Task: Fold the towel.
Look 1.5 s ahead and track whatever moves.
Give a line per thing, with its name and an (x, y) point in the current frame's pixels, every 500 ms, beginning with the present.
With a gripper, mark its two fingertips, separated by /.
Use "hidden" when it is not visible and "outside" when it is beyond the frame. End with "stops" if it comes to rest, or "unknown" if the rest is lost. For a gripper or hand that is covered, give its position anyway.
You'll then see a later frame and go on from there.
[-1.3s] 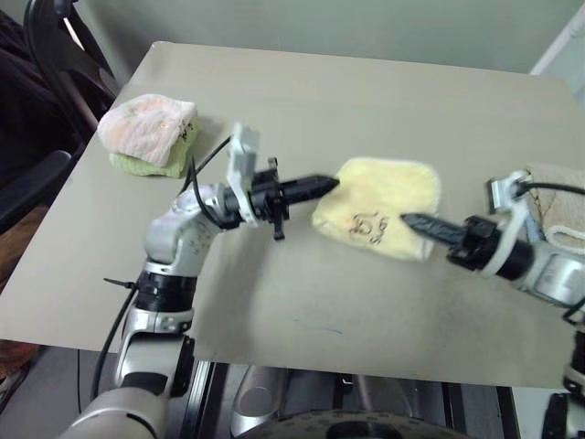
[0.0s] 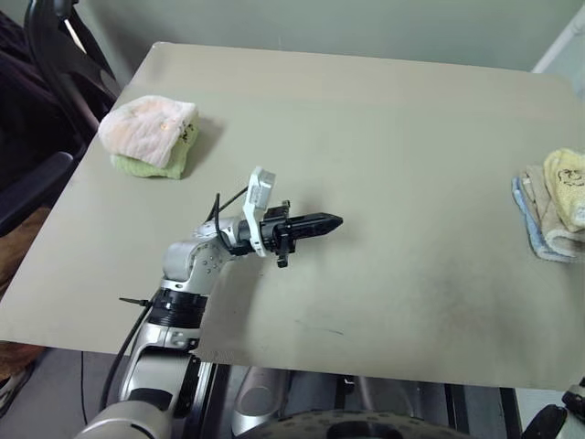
left gripper: (343, 219)/(342, 221) (346, 219)/(345, 222) (351, 215)/(350, 218) (346, 204)/(345, 207)

